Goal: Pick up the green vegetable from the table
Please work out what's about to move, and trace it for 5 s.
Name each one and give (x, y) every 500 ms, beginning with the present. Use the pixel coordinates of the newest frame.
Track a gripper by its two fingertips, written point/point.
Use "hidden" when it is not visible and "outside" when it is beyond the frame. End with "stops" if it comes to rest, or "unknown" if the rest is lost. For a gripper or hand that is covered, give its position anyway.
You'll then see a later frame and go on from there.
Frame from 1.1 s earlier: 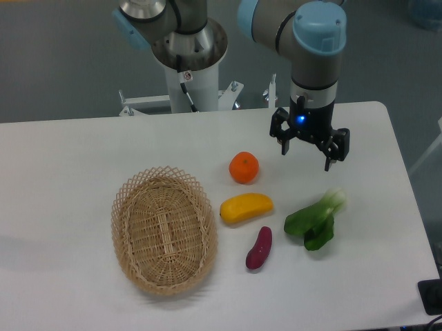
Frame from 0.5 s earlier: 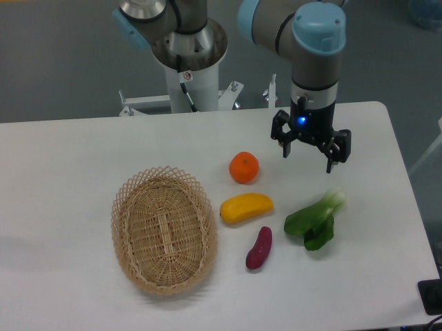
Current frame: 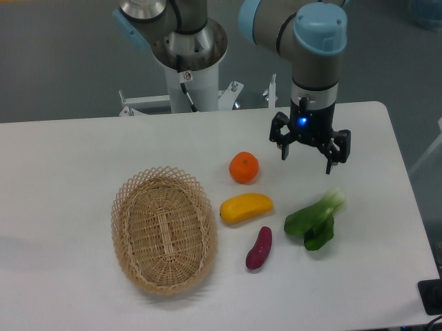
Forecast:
green bok choy: (315, 220) (315, 220) (315, 220) (315, 220) (315, 220) (315, 220) (315, 220) (314, 220) (312, 217) (311, 213) (310, 209)
gripper: (328, 170)/(287, 158) (319, 179)/(281, 165) (351, 207)/(312, 192) (349, 206)/(316, 187) (343, 209)/(312, 190) (342, 210)/(311, 191) (345, 209)/(314, 191) (337, 207)/(319, 196) (335, 205)/(324, 199) (348, 203)/(337, 197) (326, 194)/(312, 190)

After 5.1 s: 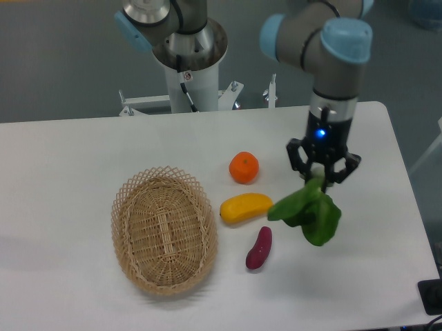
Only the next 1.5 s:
green bok choy: (309, 209) (297, 202) (291, 198) (291, 198)
gripper: (321, 193)/(307, 188) (302, 183)/(287, 179) stops

